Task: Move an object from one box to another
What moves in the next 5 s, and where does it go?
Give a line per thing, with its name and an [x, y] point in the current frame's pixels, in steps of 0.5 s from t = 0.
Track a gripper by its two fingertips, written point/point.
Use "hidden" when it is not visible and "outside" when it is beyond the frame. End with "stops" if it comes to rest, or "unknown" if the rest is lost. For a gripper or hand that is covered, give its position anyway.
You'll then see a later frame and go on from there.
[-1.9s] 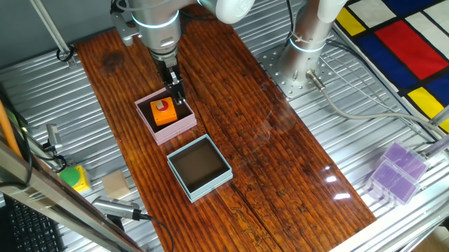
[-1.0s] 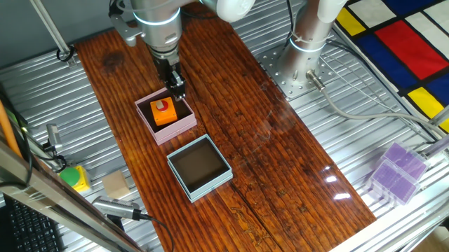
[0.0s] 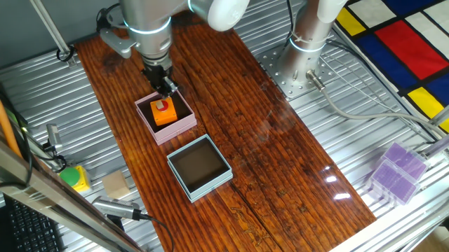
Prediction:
gripper: [163, 97]/[163, 97] [162, 105]/[154, 99] [161, 107]/[153, 101] [162, 107]/[153, 100] [162, 106]/[155, 101] [162, 105]/[157, 102] [161, 103]/[157, 99] [167, 114]/[163, 109] [169, 121]/[165, 116] stops

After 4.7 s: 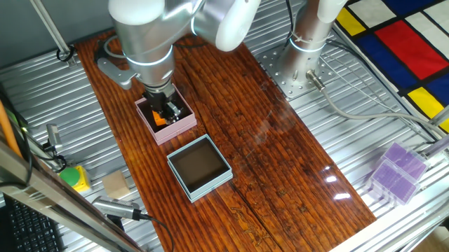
gripper: [169, 120]/[164, 116] [171, 122]/[166, 118] [187, 145]/[183, 140] [190, 152]/[186, 148] [190, 150]/[182, 144] [179, 129]/[164, 120] [169, 114]/[154, 105] [169, 112]/[154, 103] [169, 112]/[154, 103] [168, 113]/[154, 103] [161, 108]/[147, 100]

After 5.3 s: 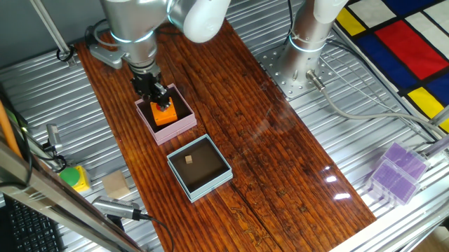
gripper: [162, 108]/[148, 101] [169, 109]/[150, 99] [169, 112]/[151, 102] [169, 111]/[151, 102] [169, 111]/[151, 102] [169, 111]/[151, 102] [168, 112]/[154, 104] [165, 111]/[157, 106] [164, 107]/[156, 102] [164, 104]/[156, 99] [171, 116]/[163, 109]

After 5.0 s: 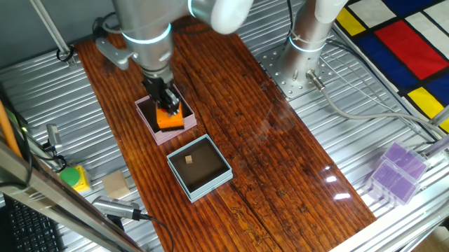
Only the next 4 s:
orange box with red button: [169, 115] [172, 120] [174, 122] [177, 126] [189, 143] [191, 151] [193, 159] stops
gripper: [171, 116]/[163, 109] [174, 122]/[166, 114] [175, 121]/[166, 114] [176, 122]/[167, 115] [192, 145]/[184, 137] [194, 154]/[186, 147] [195, 161]/[186, 154] [194, 161]/[184, 154] [189, 145]/[179, 139]

